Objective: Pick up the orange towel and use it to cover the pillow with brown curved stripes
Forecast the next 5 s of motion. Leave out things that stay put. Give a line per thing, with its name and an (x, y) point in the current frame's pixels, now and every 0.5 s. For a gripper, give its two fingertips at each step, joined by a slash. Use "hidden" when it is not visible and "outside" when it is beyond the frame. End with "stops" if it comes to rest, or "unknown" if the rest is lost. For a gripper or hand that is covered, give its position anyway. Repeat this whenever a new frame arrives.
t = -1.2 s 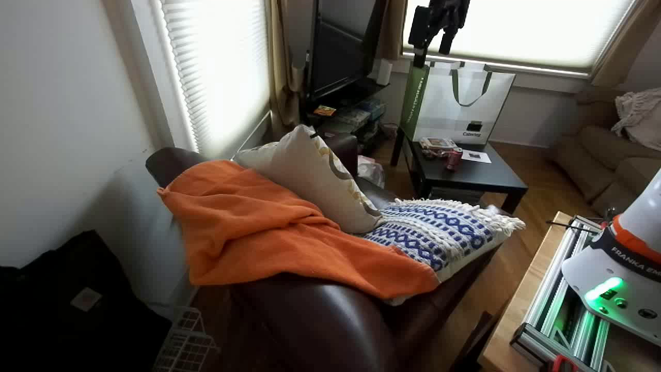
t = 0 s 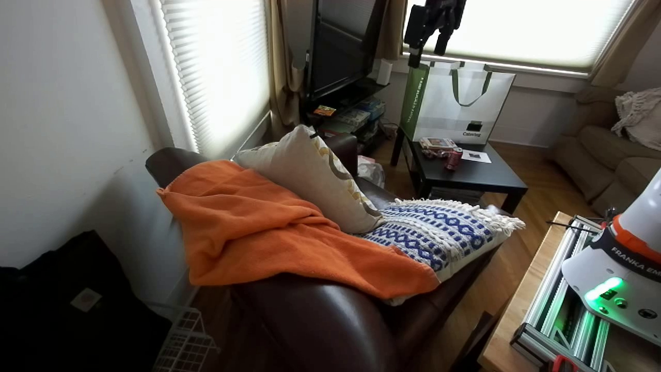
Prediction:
orange towel: (279, 231) (279, 231) (279, 231) (279, 231) (279, 231) (279, 231) (279, 231) (277, 212) (273, 171) (282, 132) (307, 107)
gripper: (437, 54)/(414, 66) (357, 85)/(330, 91) (325, 118)/(300, 126) (311, 143)/(293, 155) (289, 190)/(277, 208) (275, 206)/(265, 225) (267, 216)/(262, 226) (262, 213)/(261, 214) (244, 119)/(243, 119) (282, 19)/(281, 19) outside

